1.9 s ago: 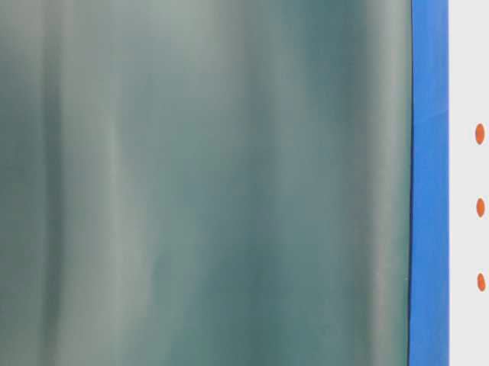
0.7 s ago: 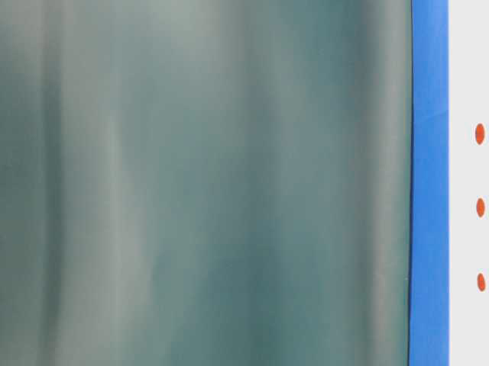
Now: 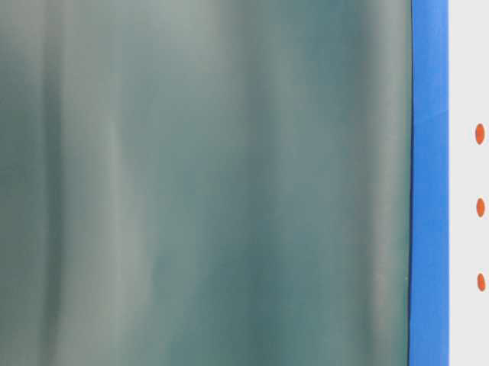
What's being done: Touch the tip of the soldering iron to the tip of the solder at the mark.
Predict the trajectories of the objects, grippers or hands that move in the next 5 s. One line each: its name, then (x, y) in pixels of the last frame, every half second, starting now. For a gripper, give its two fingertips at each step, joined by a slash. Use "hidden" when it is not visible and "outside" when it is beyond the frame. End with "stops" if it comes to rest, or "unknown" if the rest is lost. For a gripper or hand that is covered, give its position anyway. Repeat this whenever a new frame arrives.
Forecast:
red-handled soldering iron: hidden hidden hidden hidden hidden hidden hidden (414, 67) (414, 67) (413, 68) (415, 81)
yellow solder wire: hidden hidden hidden hidden hidden hidden hidden (419, 290) (453, 318) (480, 321) (487, 323)
left gripper: outside outside outside outside outside outside outside (420, 311)/(415, 301) (446, 355)/(441, 345) (474, 362)/(468, 354) (484, 364)/(478, 364)
right gripper: outside outside outside outside outside outside outside (431, 18)/(423, 29) (431, 18)/(423, 29) (431, 20)/(423, 31) (433, 41)/(426, 53)

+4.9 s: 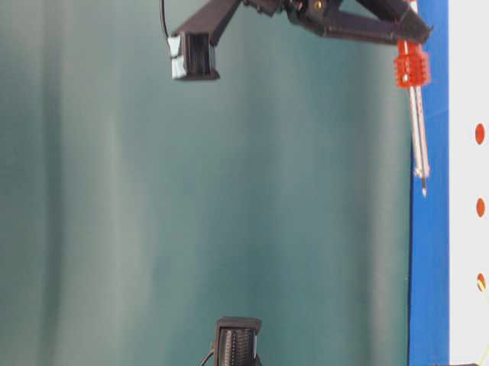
red-handled soldering iron: (413, 73) (425, 116) (434, 128) (444, 140) (452, 149) (452, 149) (452, 149) (452, 149) (452, 149) (452, 149) (422, 107)
yellow solder wire: (487, 323) (487, 323) (487, 323) (487, 323) (487, 323) (487, 322) (486, 324) (485, 324) (479, 327) (462, 339) (458, 342)
left gripper: (484, 364)/(478, 364) (484, 364)/(478, 364) (484, 364)/(478, 364) (484, 364)/(478, 364) (483, 364)/(477, 364) (482, 364)/(476, 364) (477, 364)/(471, 364) (473, 364)/(467, 363) (466, 364)/(460, 363) outside outside
right gripper: (431, 30)/(424, 41) (442, 91)/(436, 102) (452, 103)/(446, 115) (462, 115)/(456, 127) (470, 125)/(464, 137) (470, 125)/(464, 137) (470, 125)/(464, 137) (470, 125)/(464, 137) (470, 125)/(464, 137) (470, 125)/(464, 137) (438, 80)/(433, 91)

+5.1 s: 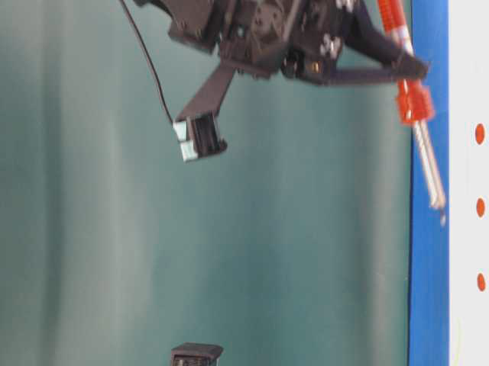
red-handled soldering iron: (413, 95) (419, 79) (426, 70) (430, 68) (432, 68) (431, 69) (432, 68) (433, 72) (448, 86) (452, 88) (452, 88)
yellow solder wire: (458, 342) (449, 322) (439, 295) (439, 283) (445, 284) (448, 288) (445, 287) stops
left gripper: outside (434, 361)/(428, 351) (444, 315)/(439, 304) (457, 283)/(452, 271) (465, 283)/(460, 270) (468, 287)/(463, 276) (465, 285)/(459, 273) stops
right gripper: (429, 66)/(423, 77) (432, 38)/(427, 51) (437, 22)/(433, 37) (442, 19)/(437, 34) (444, 19)/(439, 34) (444, 20)/(439, 35) (445, 19)/(441, 34) (446, 24)/(442, 39) (462, 41)/(458, 56) (466, 45)/(461, 60) (466, 45)/(461, 60)

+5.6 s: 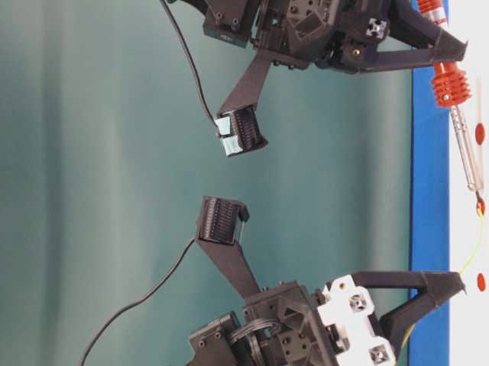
red-handled soldering iron: (452, 88) (449, 86) (446, 84) (443, 82) (434, 50) (432, 42) (436, 42) (439, 43) (442, 45) (448, 49) (457, 52)
yellow solder wire: (444, 287) (438, 292) (433, 298) (427, 303) (427, 303) (414, 289) (413, 266) (413, 244) (418, 241) stops
left gripper: (465, 286)/(459, 274) (451, 300)/(446, 287) (437, 313)/(432, 301) (424, 327)/(418, 315) (423, 327)/(417, 314) (425, 294)/(419, 283) (441, 251)/(435, 240) (457, 208)/(452, 197) (467, 203)/(462, 192) stops
right gripper: (466, 45)/(461, 60) (463, 43)/(459, 57) (460, 40)/(456, 55) (458, 38)/(453, 52) outside outside outside outside outside outside outside

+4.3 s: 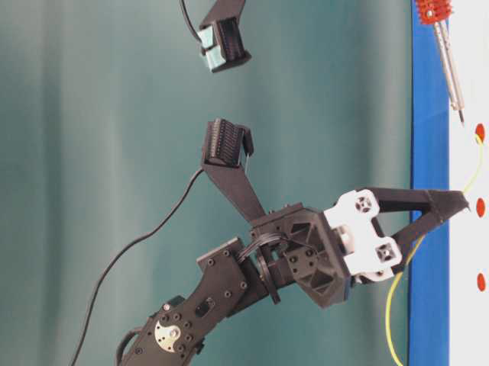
red-handled soldering iron: (444, 47) (456, 52) (458, 52) (458, 52) (458, 52) (458, 52) (458, 52) (458, 52) (450, 50) (437, 48) (398, 47)
yellow solder wire: (419, 242) (421, 243) (421, 243) (422, 243) (422, 243) (422, 243) (422, 243) (416, 248) (409, 259) (404, 272) (408, 281)
left gripper: (468, 204)/(462, 193) (470, 206)/(465, 194) (470, 206)/(465, 194) (471, 206)/(466, 194) (471, 206)/(466, 194) (471, 206)/(466, 194) (471, 206)/(466, 194) (465, 210)/(459, 199) (446, 234)/(440, 223) (422, 269)/(416, 258) (422, 284)/(415, 272)

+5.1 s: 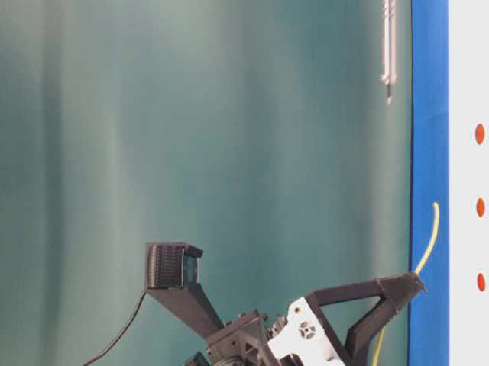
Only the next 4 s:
red-handled soldering iron: (389, 47) (390, 64) hidden hidden hidden hidden hidden hidden hidden

